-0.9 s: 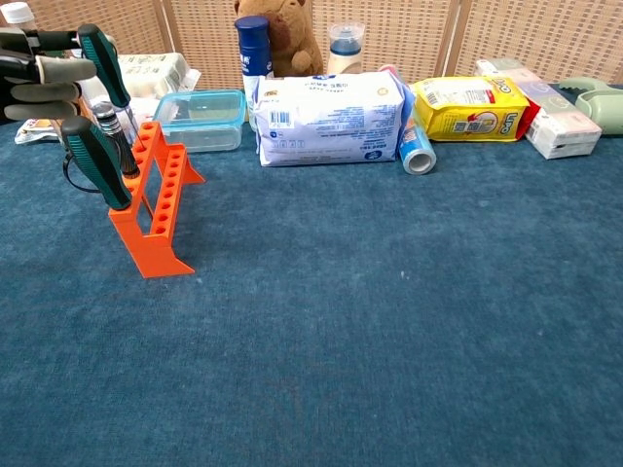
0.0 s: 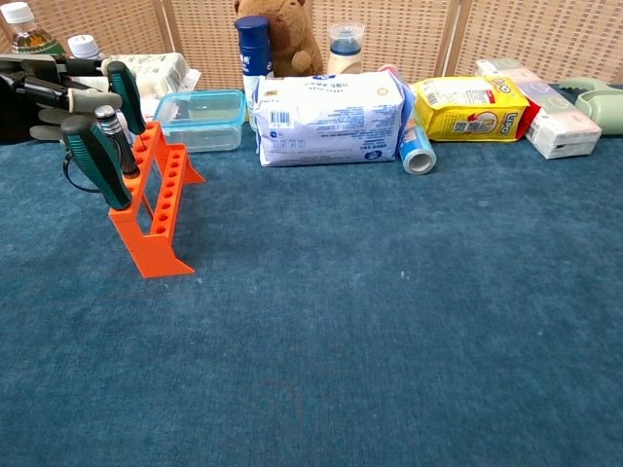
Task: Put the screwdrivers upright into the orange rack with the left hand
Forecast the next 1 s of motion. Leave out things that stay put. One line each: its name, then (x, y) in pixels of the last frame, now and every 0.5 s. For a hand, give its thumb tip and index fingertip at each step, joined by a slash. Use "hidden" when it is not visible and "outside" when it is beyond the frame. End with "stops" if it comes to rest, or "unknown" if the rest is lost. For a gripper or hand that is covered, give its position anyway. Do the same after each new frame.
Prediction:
green and black screwdriver: (129, 104) (130, 114) (128, 120)
left robot hand: (118, 101)/(116, 67) (94, 73)/(109, 41) (65, 39)/(84, 0)

